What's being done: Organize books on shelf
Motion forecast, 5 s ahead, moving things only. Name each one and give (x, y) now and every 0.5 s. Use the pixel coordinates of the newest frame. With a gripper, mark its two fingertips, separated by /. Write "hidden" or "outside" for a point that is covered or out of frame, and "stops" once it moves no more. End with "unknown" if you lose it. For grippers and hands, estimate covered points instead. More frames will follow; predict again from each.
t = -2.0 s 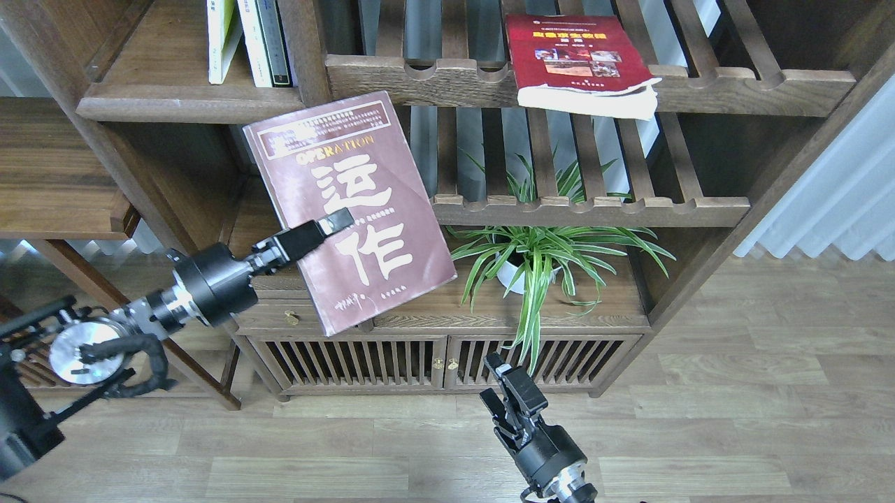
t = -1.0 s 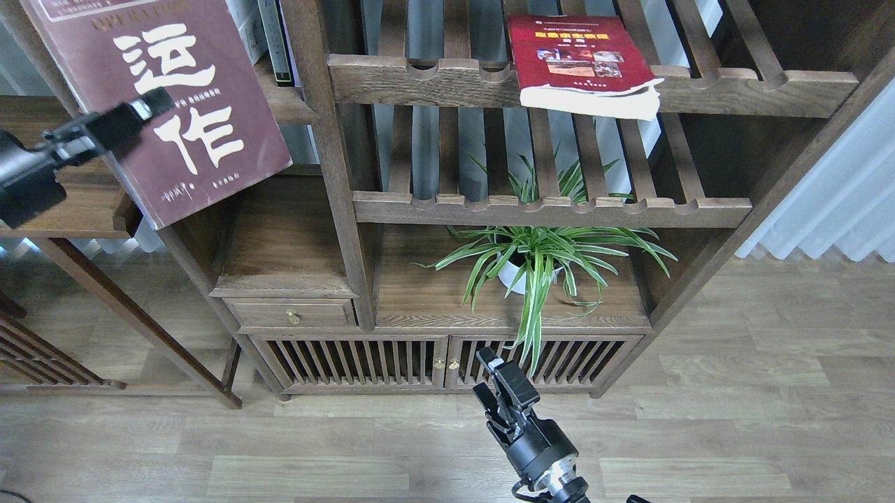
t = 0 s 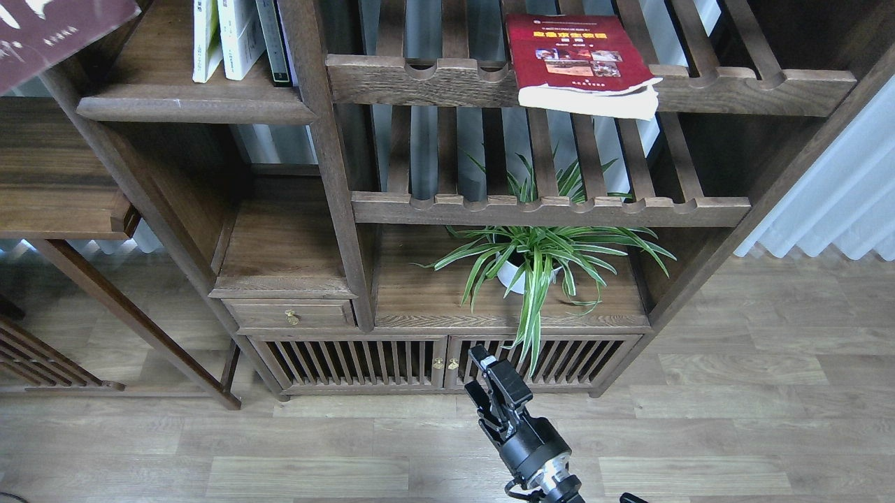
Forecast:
mauve book with white characters: (48, 28) (28, 16) (26, 11) (75, 14) (120, 17) (127, 15) (151, 14) (166, 19) (165, 23) (167, 30) (170, 33)
robot's right gripper: (496, 357)/(448, 382) (494, 359)/(445, 384) (483, 357)/(434, 383) (473, 358)/(424, 384) (469, 368)/(420, 395) (474, 382)/(425, 410) stops

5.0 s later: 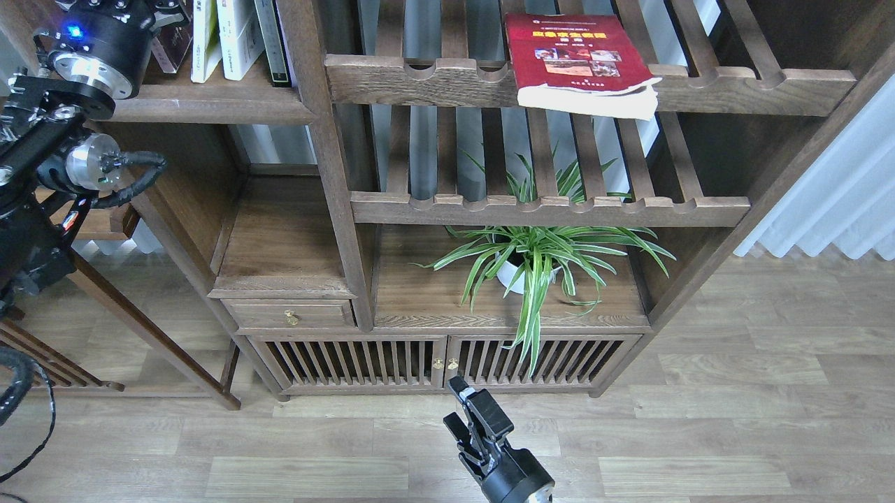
robot's left gripper: outside outside outside outside outside outside outside outside outside outside/(241, 22) (294, 125)/(365, 170)
robot's right gripper: (475, 387)/(426, 415) (477, 386)/(428, 414) (478, 385)/(429, 413) (480, 384)/(432, 411) (483, 373)/(434, 401) (518, 313)/(467, 339) (577, 260)/(522, 277) (609, 238)/(553, 257) (586, 194)/(528, 209) (587, 170)/(528, 187) (583, 140)/(522, 159)

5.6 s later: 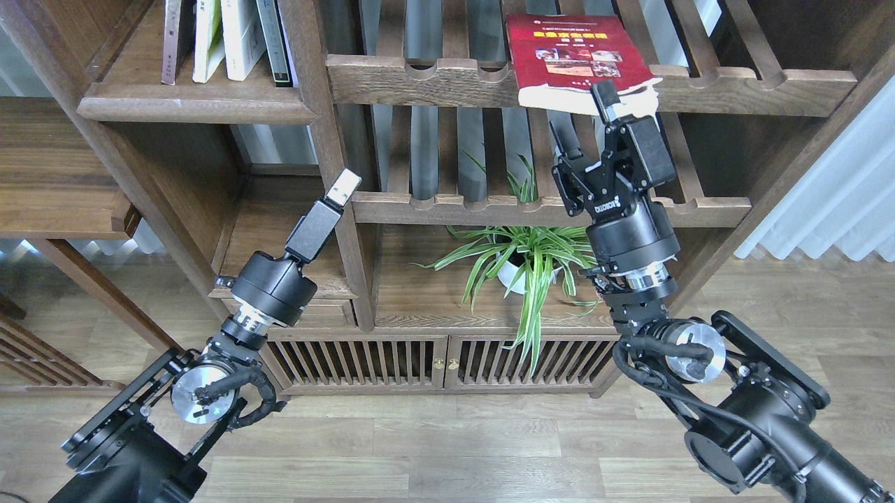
red book with yellow title: (580, 64) (580, 64) (580, 64) (580, 64) (580, 64) (580, 64) (580, 63) (579, 63) (587, 58) (603, 47) (560, 93)
robot's left gripper: (324, 159)/(385, 205) (317, 162)/(378, 207) (314, 164)/(375, 208) (312, 166)/(372, 209) (312, 168)/(373, 211) (310, 168)/(371, 211) (307, 171)/(367, 213) (304, 171)/(365, 212) (304, 172)/(364, 213) (298, 195)/(357, 234) (303, 201)/(363, 237)
robot's right gripper: (601, 92)/(539, 111) (597, 87)/(533, 108) (601, 85)/(537, 105) (595, 99)/(534, 116) (594, 85)/(532, 102) (596, 73)/(535, 90) (600, 62)/(547, 75) (596, 66)/(554, 76) (587, 66)/(570, 70) (605, 48)/(601, 48) (574, 107)/(571, 108)

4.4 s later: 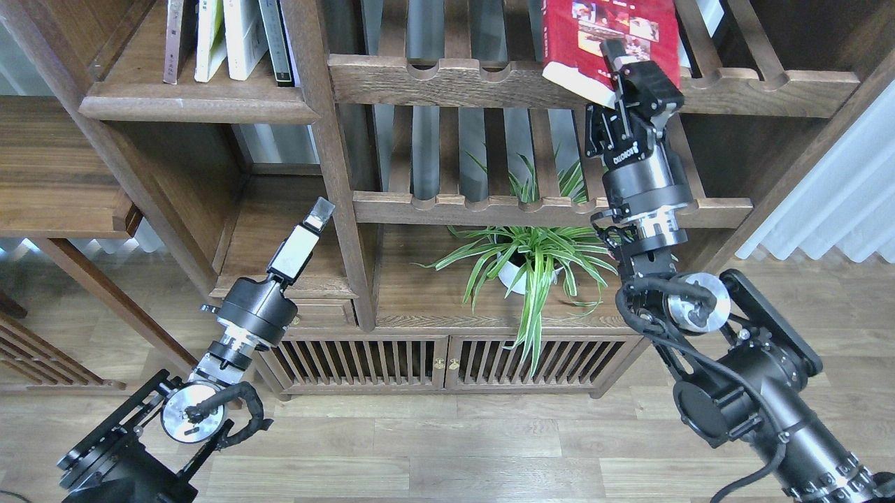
red book with yellow title: (611, 39) (568, 85) (530, 124) (522, 166) (510, 223) (497, 241) (469, 260) (443, 269) (428, 278) (423, 285) (420, 288)
robot's left gripper: (299, 193)/(357, 232) (306, 202)/(364, 239) (293, 204)/(354, 236) (297, 214)/(357, 246) (301, 224)/(360, 252) (315, 237)/(367, 267) (306, 230)/(353, 264) (328, 238)/(372, 276) (351, 250)/(394, 289) (368, 263)/(409, 304) (377, 265)/(414, 304)
robot's right gripper: (598, 48)/(595, 49) (590, 88)/(587, 89) (521, 148)/(518, 149) (517, 189)/(515, 190) (509, 251)/(506, 252) (498, 268)/(495, 269) (463, 284)/(460, 286) (444, 291)/(441, 293) (430, 299)/(427, 302) (426, 307)/(423, 309) (423, 309)/(420, 311)

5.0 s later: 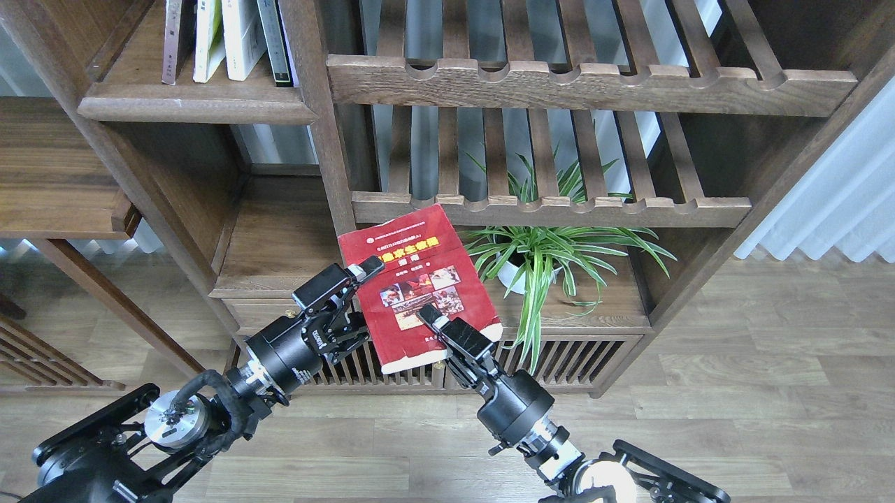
red book with yellow title: (420, 288) (418, 288) (416, 288) (411, 288) (410, 288) (411, 286) (411, 290) (408, 287) (398, 275) (355, 206) (277, 130)
robot's left gripper: (376, 265)/(414, 304) (383, 271)/(413, 308) (388, 267)/(412, 296) (392, 267)/(412, 292) (401, 276)/(411, 288) (408, 281)/(411, 285) (408, 285)/(411, 289) (404, 282)/(407, 286) (396, 275)/(398, 278) (354, 203)/(356, 206) (283, 140)/(285, 142)
robot's right gripper: (423, 309)/(421, 311) (422, 309)/(419, 312) (420, 309)/(417, 311) (416, 310)/(413, 312) (415, 310)/(411, 313) (414, 309)/(410, 312) (427, 297)/(394, 325) (460, 284)/(413, 321) (497, 256)/(446, 288) (486, 256)/(435, 287) (482, 255)/(431, 286)

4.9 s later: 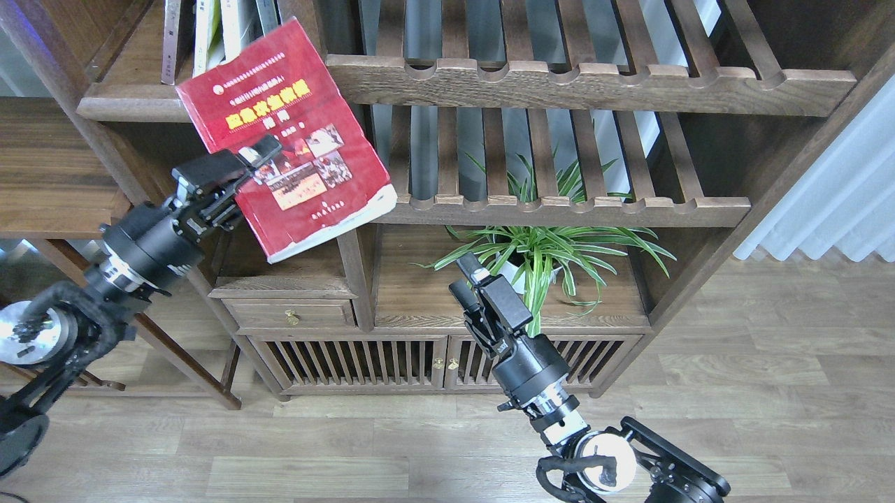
red book with yellow title: (287, 141) (213, 61) (111, 27) (41, 15) hidden (3, 3) (16, 5) (46, 9) (75, 12) (88, 10) hidden
robot's left gripper: (289, 147)/(291, 149) (204, 32)/(206, 34) outside outside outside outside outside outside outside outside outside
robot's right gripper: (483, 255)/(431, 286) (481, 256)/(430, 287) (476, 254)/(424, 285) (465, 252)/(413, 283) (440, 268)/(389, 304) (430, 274)/(380, 312) (413, 289)/(363, 331) (409, 289)/(359, 332) (409, 288)/(359, 331) (409, 289)/(359, 332) (403, 295)/(354, 340)

